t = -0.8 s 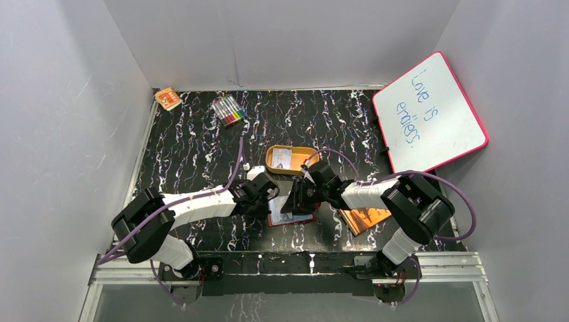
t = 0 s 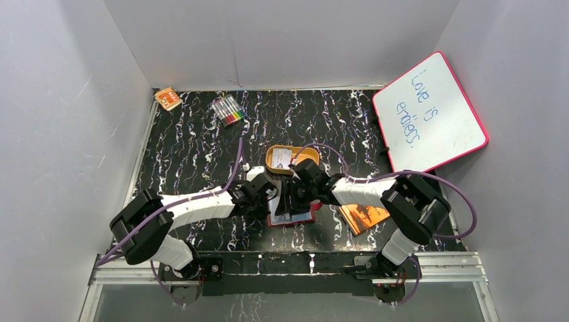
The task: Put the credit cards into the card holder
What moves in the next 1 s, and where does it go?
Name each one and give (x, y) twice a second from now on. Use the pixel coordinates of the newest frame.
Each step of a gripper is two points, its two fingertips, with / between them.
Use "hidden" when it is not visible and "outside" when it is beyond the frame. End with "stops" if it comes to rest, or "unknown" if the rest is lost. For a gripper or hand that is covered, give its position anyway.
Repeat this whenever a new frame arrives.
robot's right gripper: (276, 213)/(286, 214) (280, 209)/(296, 209) (290, 204)/(290, 204)

